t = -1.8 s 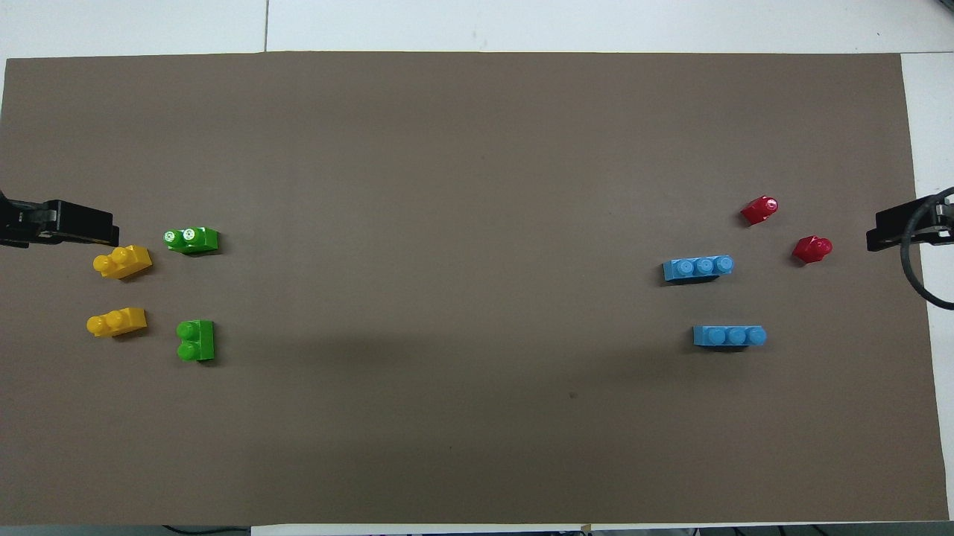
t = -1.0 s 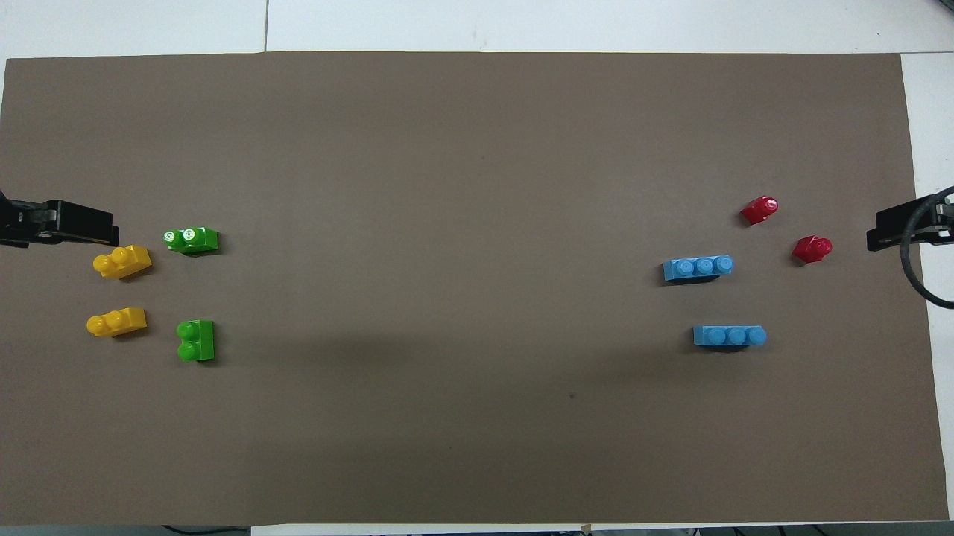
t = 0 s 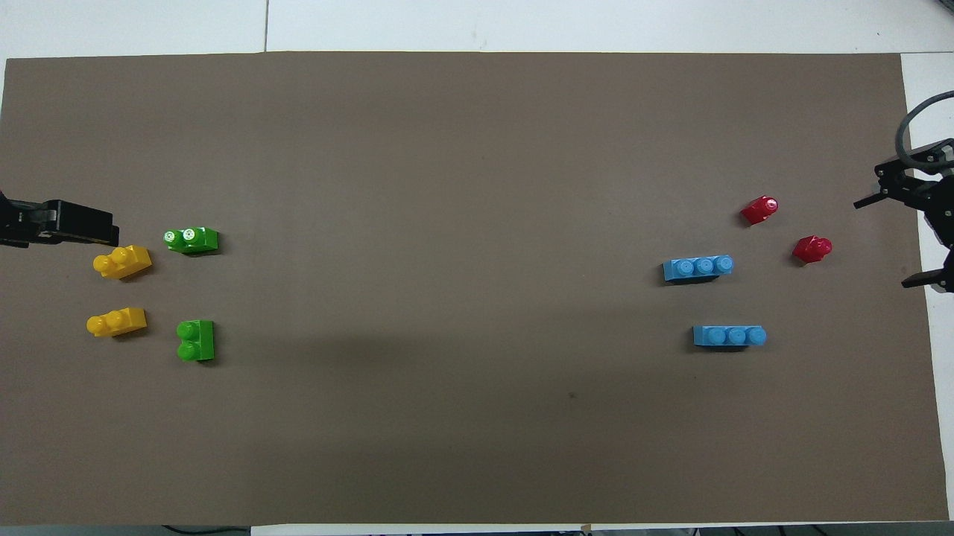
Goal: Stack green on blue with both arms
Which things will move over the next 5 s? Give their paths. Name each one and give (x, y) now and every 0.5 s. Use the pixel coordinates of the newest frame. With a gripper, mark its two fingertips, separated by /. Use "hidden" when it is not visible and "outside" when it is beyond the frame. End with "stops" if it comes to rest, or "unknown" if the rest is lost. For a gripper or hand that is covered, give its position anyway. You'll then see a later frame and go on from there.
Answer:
robot's left gripper: (107, 235)/(23, 237) (107, 235)/(23, 237) (107, 235)/(23, 237) (107, 235)/(23, 237) (111, 236)/(26, 238) (122, 253)/(40, 254) (155, 294)/(84, 297) (163, 310)/(98, 313) (180, 316)/(121, 323) (206, 318)/(151, 325) (218, 331)/(164, 337)
robot's right gripper: (911, 276)/(865, 204) (871, 279)/(846, 205) (823, 265)/(803, 199) (788, 269)/(774, 207) (772, 274)/(759, 215) (760, 274)/(749, 217) (741, 275)/(733, 220) (731, 280)/(725, 225) (723, 280)/(716, 228) (716, 277)/(710, 229) (707, 264)/(705, 242)

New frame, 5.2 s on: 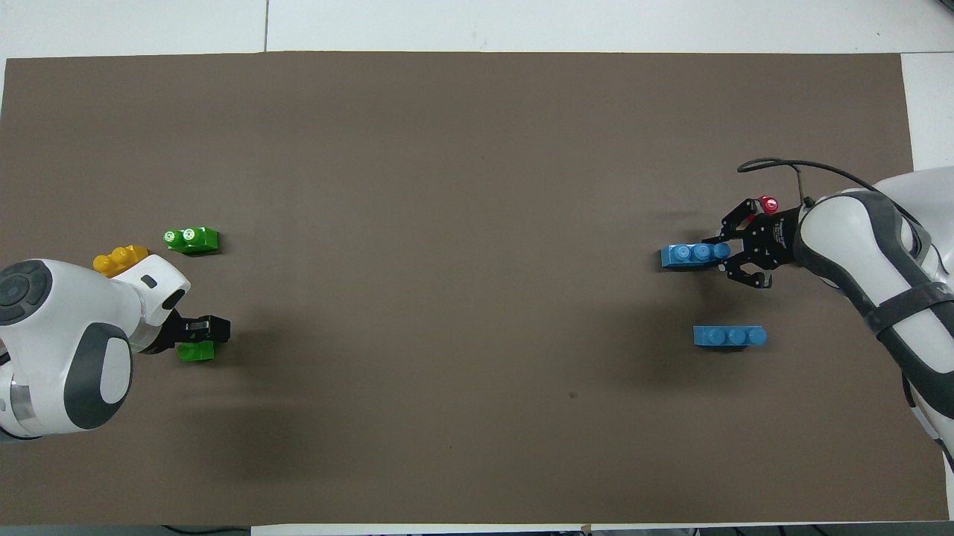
green brick: (195, 339) (189, 333) (171, 307) (192, 289) (225, 284) (301, 281) (350, 275) (346, 269) (355, 265) (390, 261) (422, 265)
long blue brick: (695, 256) (651, 230) (584, 221) (498, 247) (459, 264) (454, 261) (449, 270) (446, 276) (451, 277) stops
robot's left gripper: (219, 333)/(170, 339) (204, 333)/(184, 336) (174, 285)/(152, 291) (197, 271)/(176, 280) (240, 271)/(223, 287) (303, 262)/(296, 283) (342, 262)/(341, 284) (339, 258)/(341, 280) (344, 251)/(346, 272) (385, 252)/(389, 273) (423, 259)/(427, 280)
robot's right gripper: (706, 262)/(704, 244) (674, 242)/(672, 222) (566, 230)/(564, 209) (480, 264)/(480, 242) (473, 274)/(474, 254) (464, 271)/(466, 251) (461, 280)/(461, 260) stops

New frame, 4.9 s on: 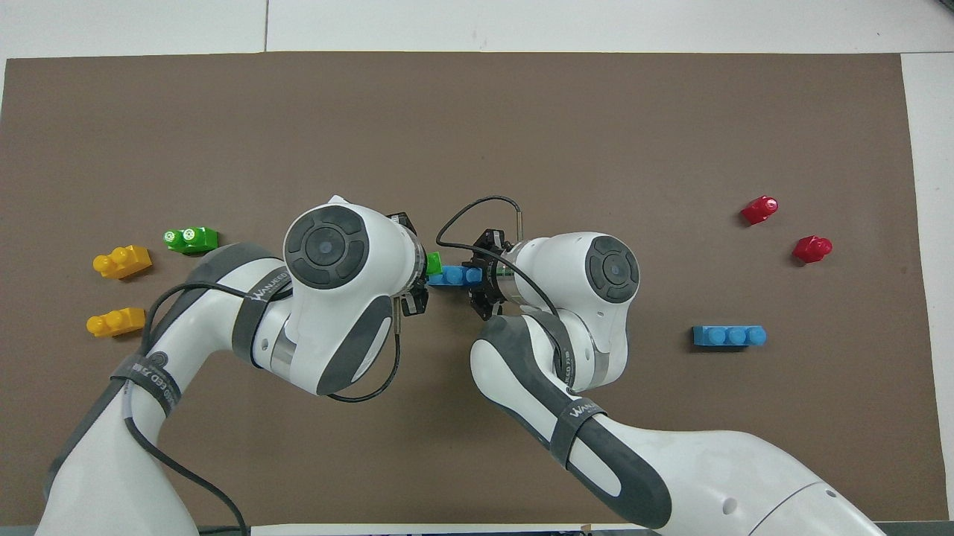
green brick: (420, 264) (435, 271) (441, 272) stops
robot's left gripper: (419, 257)/(423, 277) (434, 259)/(437, 279) (439, 258)/(441, 278) (440, 263)/(440, 283) (437, 263)/(435, 297) (373, 236)/(373, 295) (226, 248)/(200, 313) (132, 256)/(82, 310) (96, 264)/(29, 296) (100, 276)/(25, 295) (114, 272)/(41, 286)
robot's right gripper: (465, 285)/(466, 266) (465, 285)/(466, 266) (465, 285)/(466, 266) (465, 285)/(466, 266) (465, 284)/(466, 265) (468, 300)/(471, 249) (484, 282)/(489, 229) (540, 254)/(545, 196) (619, 235)/(606, 173) (701, 229)/(659, 179) (803, 221)/(736, 203)

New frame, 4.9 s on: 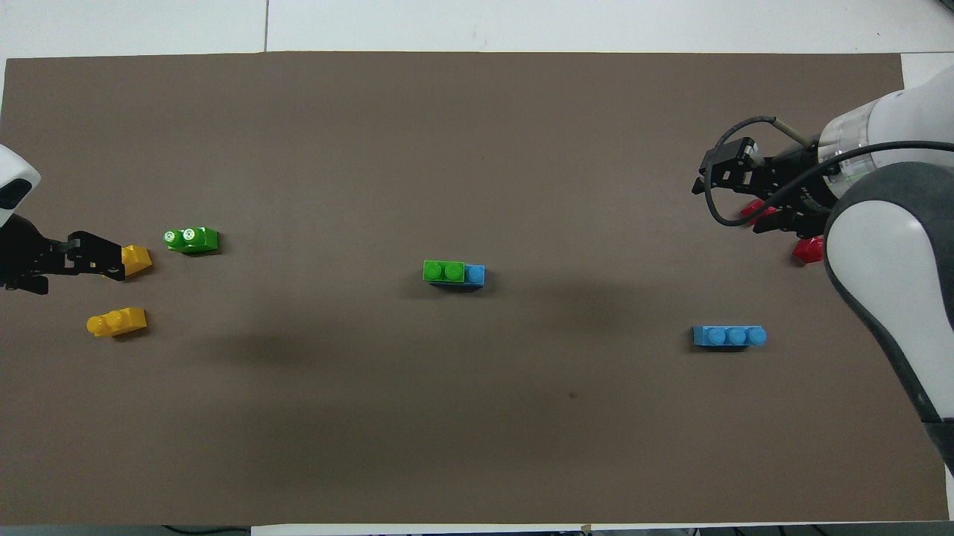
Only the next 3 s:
robot's left gripper: (114, 272)/(41, 286) (133, 261)/(59, 268) (117, 249)/(38, 251) (112, 255)/(32, 256) (103, 249)/(20, 251) (103, 227)/(23, 230) (103, 227)/(23, 230)
robot's right gripper: (787, 222)/(723, 198) (860, 231)/(784, 228) (883, 229)/(804, 226) stops

